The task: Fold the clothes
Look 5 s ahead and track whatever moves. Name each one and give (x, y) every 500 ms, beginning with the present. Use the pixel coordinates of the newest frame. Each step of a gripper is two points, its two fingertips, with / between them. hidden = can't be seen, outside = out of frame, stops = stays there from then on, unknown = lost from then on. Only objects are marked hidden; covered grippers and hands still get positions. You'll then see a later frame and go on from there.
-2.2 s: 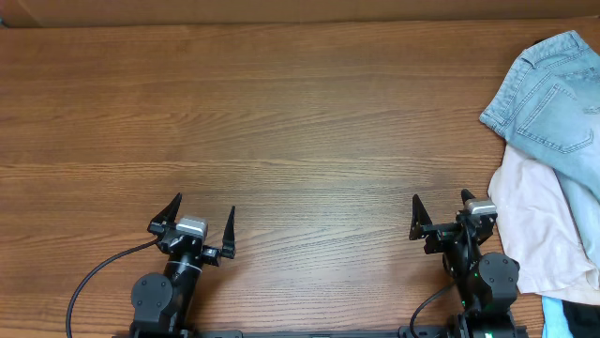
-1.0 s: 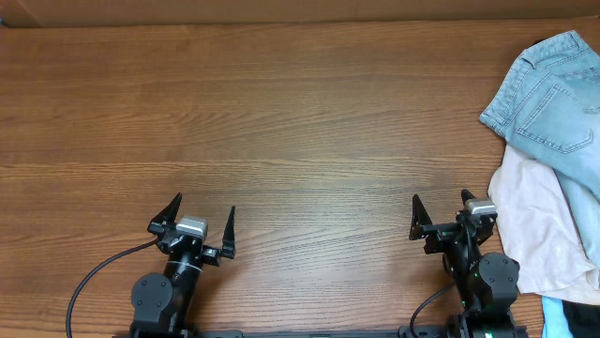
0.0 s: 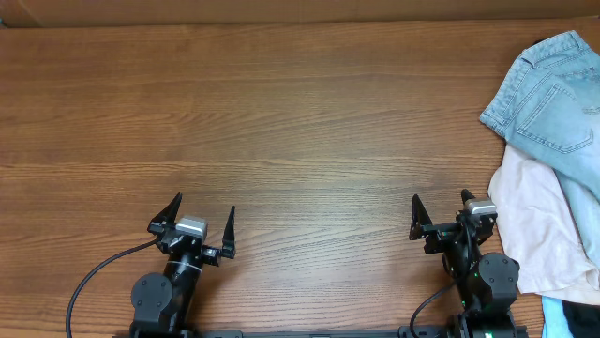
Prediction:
robot's left gripper: (182, 195)/(232, 208) (182, 195)/(232, 208) (182, 195)/(232, 208) (182, 195)/(232, 208) (181, 195)/(231, 207) (178, 194)/(229, 203) (168, 185)/(221, 194) (152, 146)/(209, 154) (210, 54)/(256, 55) (240, 90)/(275, 87) (234, 116)/(270, 110)
robot's right gripper: (416, 197)/(462, 192) (416, 197)/(462, 192) (416, 197)/(462, 191) (416, 197)/(462, 192) (416, 197)/(462, 192) (416, 197)/(462, 191) (413, 190)/(461, 178) (433, 166)/(489, 151) (438, 80)/(496, 75) (463, 77)/(508, 85) (478, 114)/(512, 124)

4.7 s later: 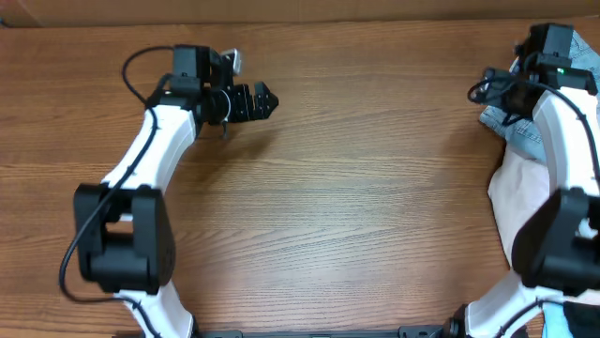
light blue denim shorts: (561, 115) (561, 115) (561, 115) (565, 113) (549, 120) (473, 146) (401, 173) (367, 195) stops
robot's left gripper: (244, 110)/(277, 104) (224, 117)/(262, 111) (215, 116)/(253, 111) (207, 78)/(248, 76) outside (163, 20)/(222, 27) (146, 19)/(205, 24) (178, 35)/(229, 42) (268, 91)/(303, 108) (266, 104)/(300, 122) (267, 117)/(274, 120)
robot's right gripper: (482, 96)/(519, 108) (478, 119)/(510, 128) (488, 122)/(502, 125) (496, 118)/(497, 118) (547, 31)/(549, 31) (374, 61)/(376, 61) (254, 159)/(269, 153) (318, 110)/(355, 108) (444, 76)/(481, 90) (429, 107)/(463, 120) (432, 112)/(456, 121)

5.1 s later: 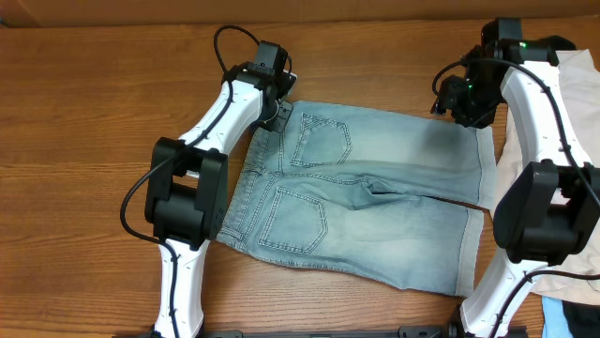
light blue denim shorts: (364, 194) (315, 169) (307, 160) (307, 160) (307, 160) (307, 160) (307, 160) (307, 160) (307, 160) (308, 159) (300, 153)
robot's left gripper: (271, 119)/(271, 119) (206, 88)/(223, 90) (170, 67)/(219, 61) (177, 125)/(227, 107) (153, 220)/(190, 179) (172, 228)/(193, 195) (185, 215)/(194, 201) (189, 208)/(189, 208) (190, 208)/(191, 207) (194, 204)/(194, 204) (166, 155)/(167, 155)
robot's right gripper: (433, 112)/(456, 120) (434, 98)/(453, 105) (433, 85)/(478, 100) (425, 151)/(476, 173) (406, 198)/(450, 219) (397, 206)/(436, 222) (383, 225)/(420, 238) (397, 242)/(426, 259) (395, 255)/(410, 266) (403, 250)/(403, 250) (441, 169)/(441, 169)

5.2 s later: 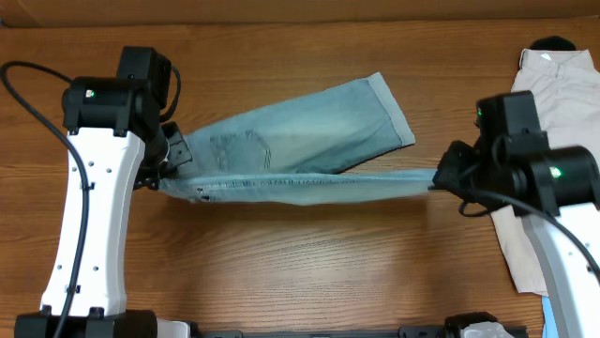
light blue denim shorts: (296, 151) (293, 158) (293, 155) (294, 149) (292, 148) (292, 147) (290, 150) (307, 160) (324, 165) (331, 165) (320, 162)
robot's left gripper: (162, 173)/(162, 173) (168, 185)/(169, 185) (185, 174)/(185, 174) (151, 166)/(180, 138) (144, 149)/(187, 125) (160, 158)/(204, 137) (160, 159)/(204, 137) (165, 159)/(208, 137) (181, 175)/(224, 161) (201, 172)/(241, 169) (225, 169)/(226, 169)
robot's right gripper: (447, 176)/(447, 176) (430, 122)/(430, 122) (390, 82)/(390, 82) (364, 70)/(401, 74) (380, 102)/(419, 105) (378, 112)/(404, 111) (383, 121)/(398, 120) (411, 157)/(421, 160) (434, 167)/(451, 177) (435, 126)/(461, 139) (431, 127)/(449, 135)

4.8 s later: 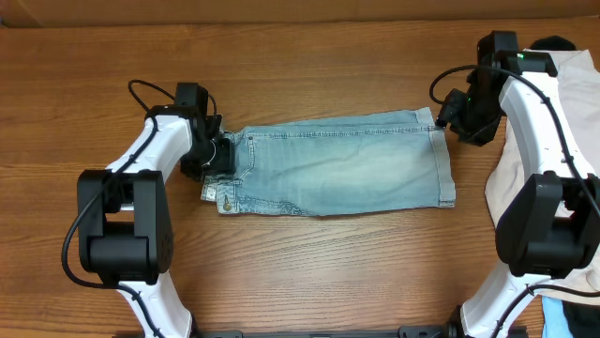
light blue denim shorts: (331, 165) (303, 157) (284, 149) (279, 142) (279, 134) (279, 126) (265, 122) (284, 122) (307, 124) (318, 122) (324, 120)
robot's left gripper: (213, 171)/(234, 169) (204, 157)/(206, 157) (184, 112)/(185, 112) (251, 113)/(253, 113) (317, 120)/(318, 120) (222, 91)/(224, 91) (202, 92)/(204, 92) (235, 93)/(236, 93) (280, 97)/(282, 97) (342, 95)/(344, 95) (344, 90)/(387, 90)
robot's right gripper: (437, 129)/(458, 139) (407, 119)/(419, 123) (387, 126)/(392, 127) (373, 141)/(374, 142) (373, 148)/(373, 148) (362, 145)/(363, 145) (355, 126)/(355, 126) (357, 127)/(357, 127) (357, 129)/(357, 129) (360, 130)/(360, 130) (399, 119)/(403, 121)

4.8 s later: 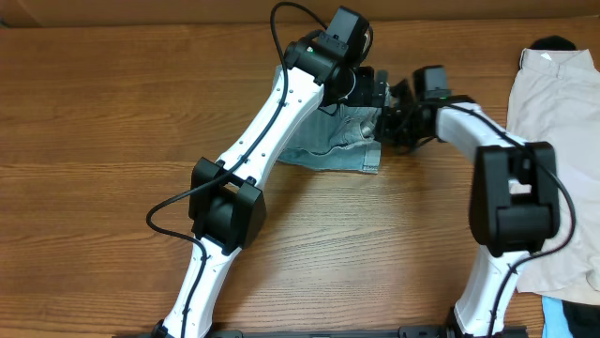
light blue denim shorts: (324, 120) (324, 120) (324, 120) (312, 116) (259, 108) (144, 94) (104, 90) (128, 88) (141, 85) stops
robot's left gripper: (343, 95)/(383, 94) (340, 88)/(383, 97) (350, 140)/(383, 164) (334, 147)/(363, 175) (260, 130)/(296, 144) (153, 112)/(192, 111) (124, 95)/(163, 103) (174, 92)/(208, 111) (155, 99)/(198, 95) (116, 122)/(156, 94) (135, 163)/(170, 139)
robot's right gripper: (369, 134)/(369, 134) (431, 115)/(445, 123) (439, 126)/(456, 136) (440, 127)/(457, 138) (439, 127)/(458, 139) stops

